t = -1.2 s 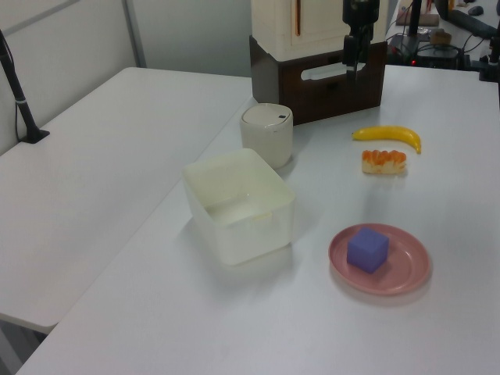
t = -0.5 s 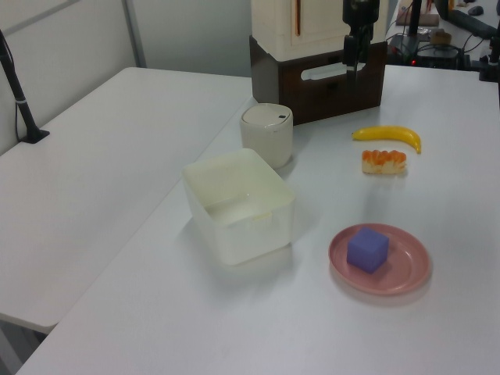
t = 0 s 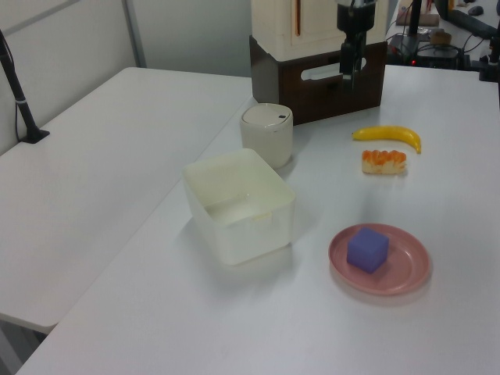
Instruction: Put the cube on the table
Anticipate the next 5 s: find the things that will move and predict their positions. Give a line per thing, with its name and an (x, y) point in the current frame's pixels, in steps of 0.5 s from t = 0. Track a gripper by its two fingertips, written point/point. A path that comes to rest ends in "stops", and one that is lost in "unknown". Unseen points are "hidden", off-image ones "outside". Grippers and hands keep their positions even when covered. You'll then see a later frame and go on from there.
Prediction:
purple cube: (368, 250) (368, 250) (368, 250) (368, 250) (366, 250) (363, 247) (359, 222) (344, 181) (327, 171) (322, 186) (322, 186)
gripper: (356, 71)/(348, 89) (347, 104)/(348, 125) (365, 167)/(385, 191) (363, 209)/(386, 235) (357, 225)/(381, 251) (362, 235)/(377, 251) (360, 209)/(374, 224) (345, 165)/(352, 179) (335, 150)/(339, 168) (331, 128)/(332, 150) (348, 77)/(337, 94)

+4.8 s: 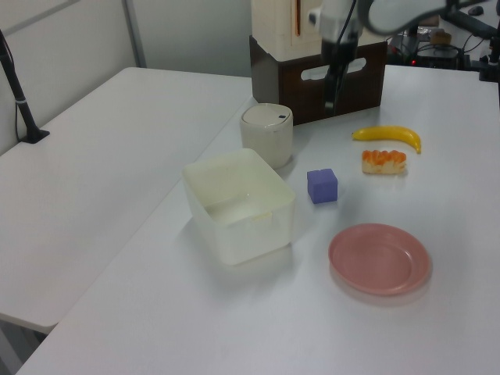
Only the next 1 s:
gripper: (340, 91)/(331, 111) (366, 62)/(352, 76) (374, 60)/(361, 74)

